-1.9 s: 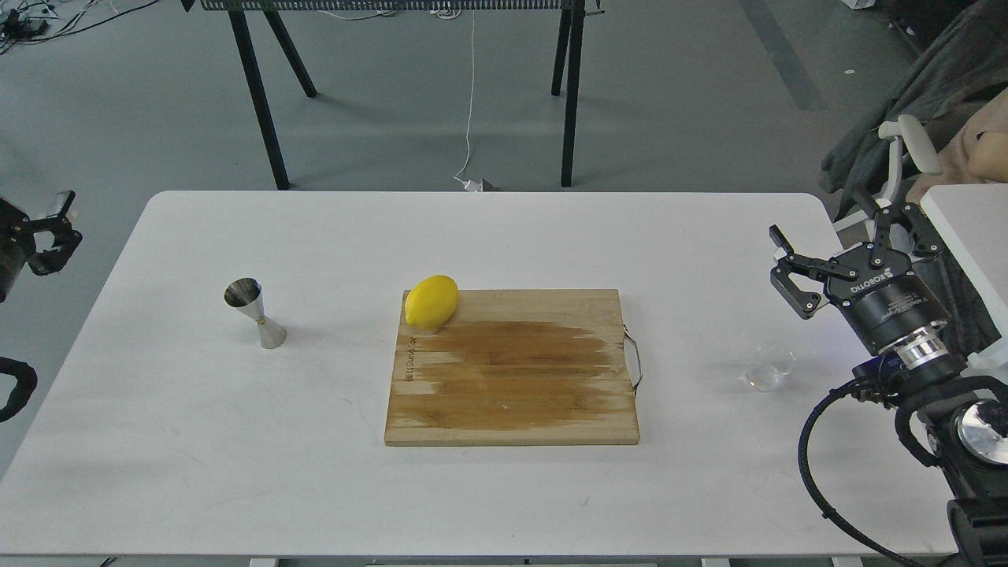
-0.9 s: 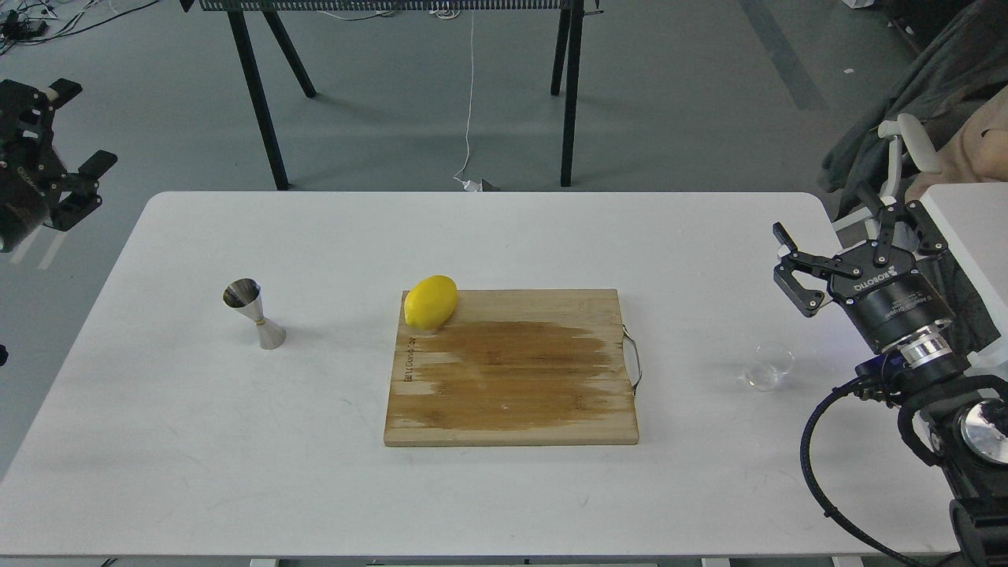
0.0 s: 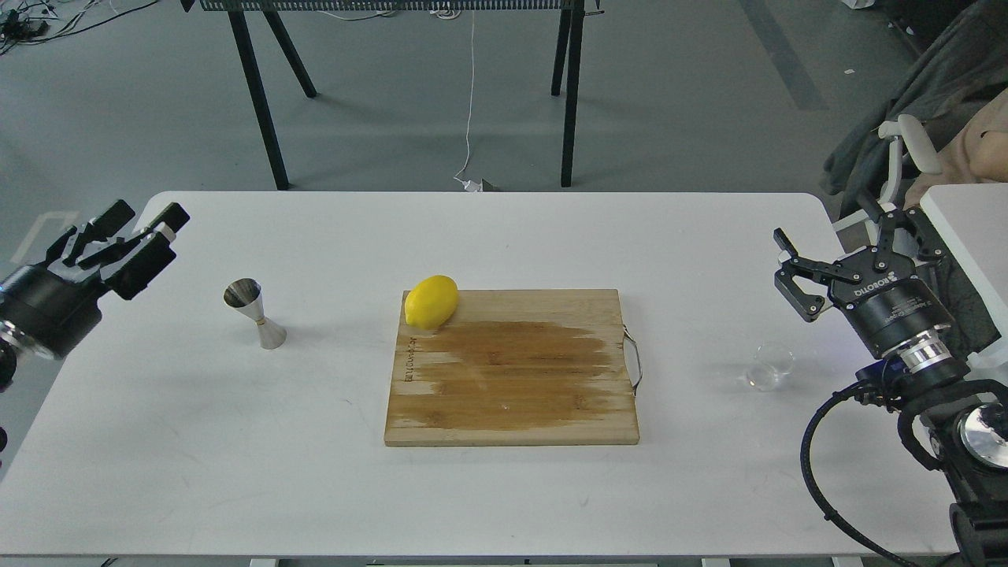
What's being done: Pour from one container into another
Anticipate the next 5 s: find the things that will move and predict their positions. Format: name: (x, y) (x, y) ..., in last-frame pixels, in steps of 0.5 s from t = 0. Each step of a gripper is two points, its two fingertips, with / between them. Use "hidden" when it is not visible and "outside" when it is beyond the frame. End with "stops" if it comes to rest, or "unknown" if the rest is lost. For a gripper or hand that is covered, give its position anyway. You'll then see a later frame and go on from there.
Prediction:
steel jigger: (255, 313) (255, 313) (255, 313) (256, 313) (258, 310) (261, 308) (261, 307) (261, 307) (261, 307) (255, 304) (310, 229)
robot's left gripper: (180, 208)/(128, 203) (234, 346)/(183, 338) (251, 354)/(201, 351) (276, 330)/(228, 328) (299, 328)/(251, 325) (304, 317)/(255, 314) (303, 309)/(253, 308) (304, 306)/(257, 306) (292, 297)/(263, 298) (275, 298)/(274, 298) (299, 226)/(298, 226)

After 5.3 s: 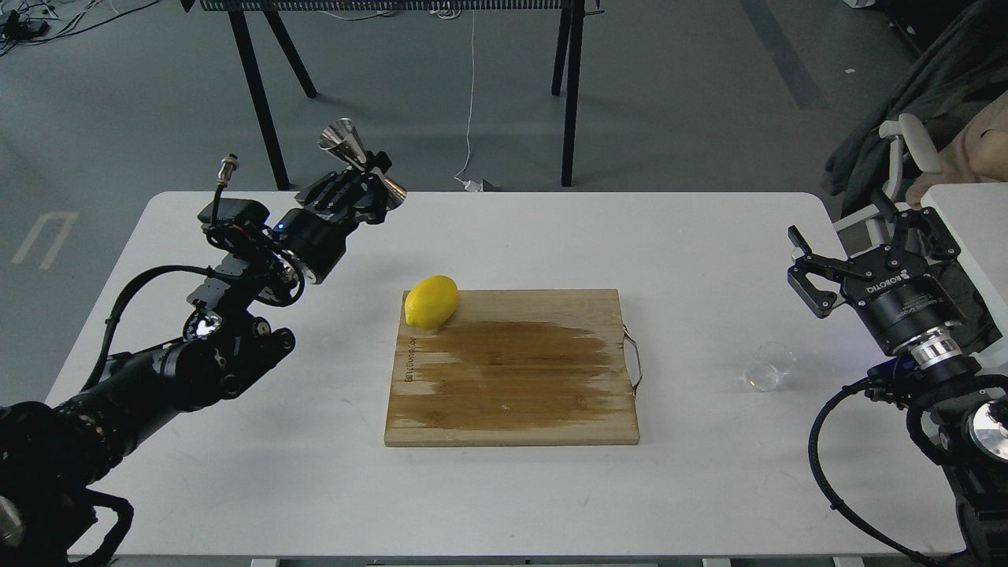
steel jigger: (362, 164) (519, 265) (534, 314) (519, 333) (514, 343) (513, 351) stops
robot's left gripper: (400, 161)/(397, 160) (559, 275)/(557, 272) (569, 333)/(566, 330) (536, 340)/(533, 337) (539, 351)/(527, 338) (546, 367)/(513, 334) (545, 381)/(506, 342) (528, 387)/(489, 349) (495, 385)/(456, 348) (298, 276)/(251, 266) (176, 156)/(191, 211)

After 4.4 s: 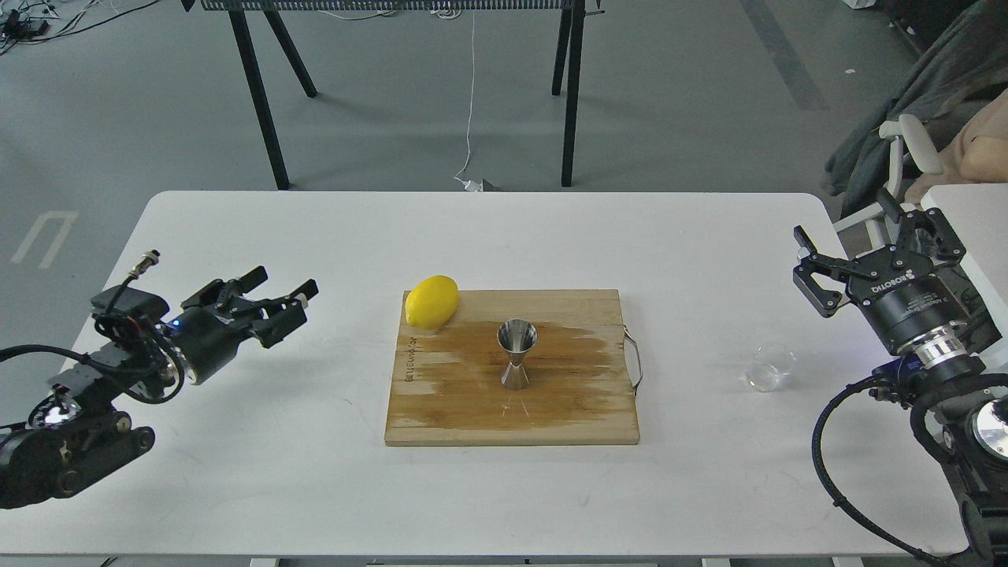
small clear glass cup: (769, 367) (769, 367) (769, 367) (769, 367) (769, 367) (769, 367) (769, 367) (769, 367) (769, 366) (766, 359) (759, 341)
robot's left gripper: (319, 291)/(272, 276) (201, 175)/(207, 227) (103, 113)/(161, 171) (123, 137)/(179, 192) (122, 147)/(176, 202) (121, 148)/(175, 203) (121, 151)/(176, 206) (122, 159)/(175, 213) stops
robot's right gripper: (881, 192)/(804, 225) (867, 198)/(792, 232) (924, 240)/(845, 254) (893, 362)/(825, 373) (840, 376)/(778, 391) (820, 371)/(761, 387) (801, 360)/(749, 375) (789, 358)/(742, 371) (786, 356)/(744, 366) (778, 354)/(749, 362) (768, 339)/(743, 346)

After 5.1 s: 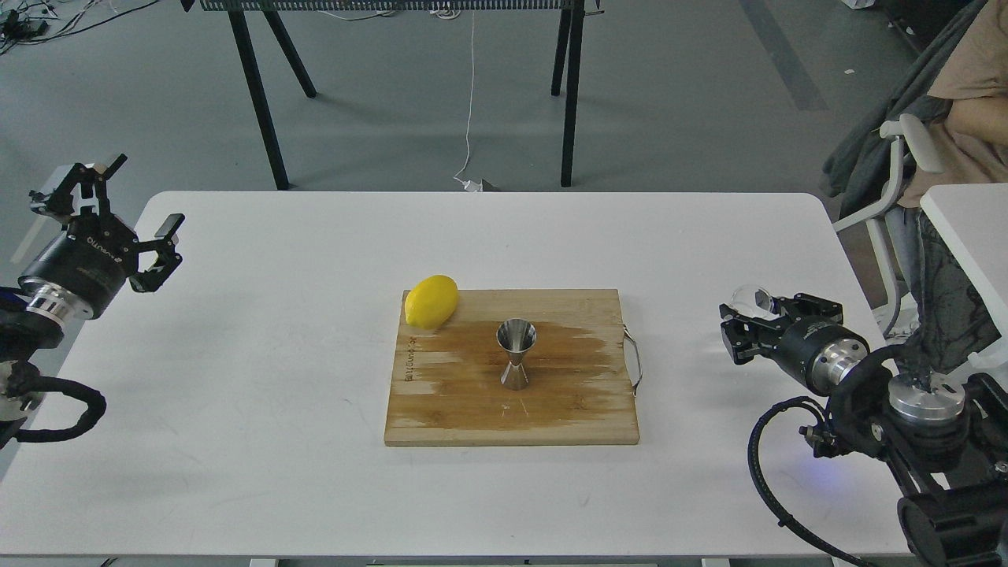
small clear glass cup: (750, 310) (653, 285) (555, 259) (529, 273) (522, 290) (525, 292) (521, 292) (520, 288) stops
robot's right gripper: (758, 308)/(734, 317) (620, 188)/(601, 213) (539, 221)/(535, 249) (514, 255)/(516, 281) (509, 264)/(514, 288) (513, 269)/(519, 292) (511, 271)/(519, 293) (504, 277)/(515, 297) (506, 274)/(519, 293) (507, 267)/(521, 284) (503, 275)/(518, 290)

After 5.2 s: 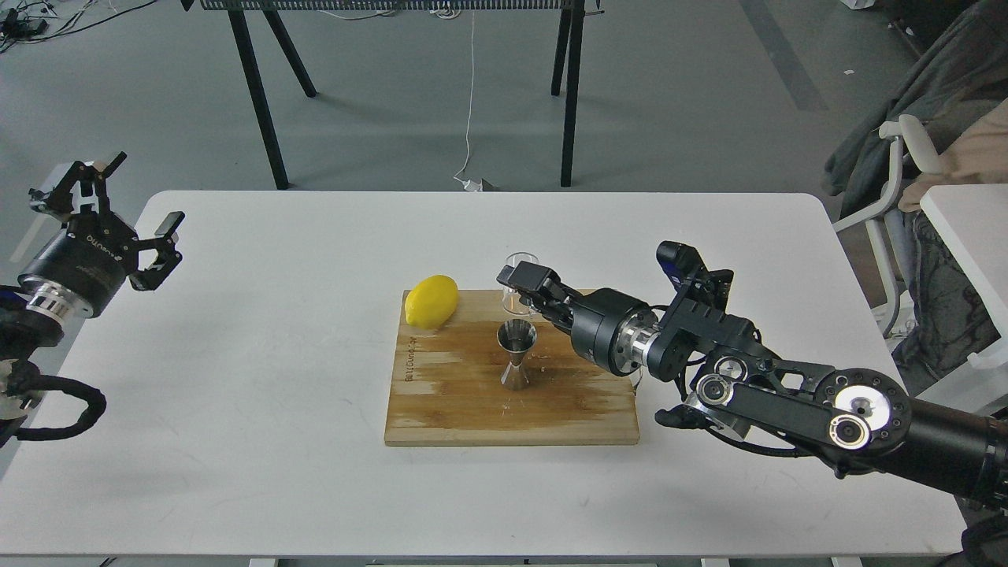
small clear glass cup: (521, 283) (521, 283) (518, 291) (513, 297) (513, 290) (608, 261) (728, 232) (814, 272) (805, 339) (788, 362) (777, 373)
robot's right gripper: (504, 275)/(519, 290) (503, 275)/(519, 289) (500, 283)/(517, 296) (496, 291)/(514, 302) (497, 283)/(514, 295) (502, 224)/(513, 244) (694, 131)/(669, 150) (823, 277)/(798, 277) (816, 339)/(790, 338) (799, 353)/(769, 352) (794, 360)/(758, 360)

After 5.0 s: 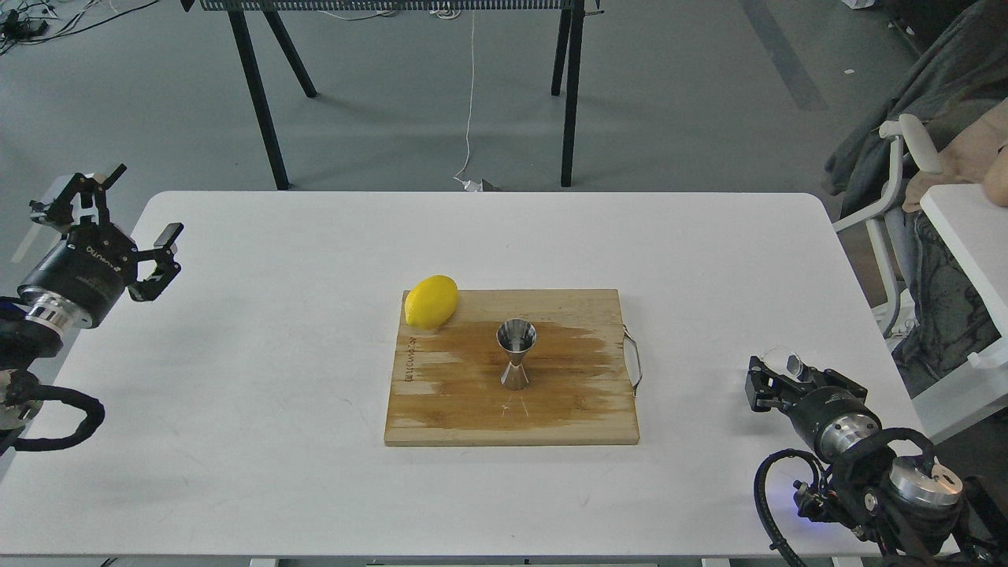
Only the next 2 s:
robot's left gripper: (122, 170)/(174, 224) (122, 170)/(175, 224) (123, 171)/(175, 225) (128, 189)/(178, 241) (138, 198)/(187, 249)
robot's right gripper: (794, 360)/(757, 360) (805, 363)/(751, 363) (807, 345)/(747, 348) (866, 228)/(794, 251) (880, 192)/(803, 227)

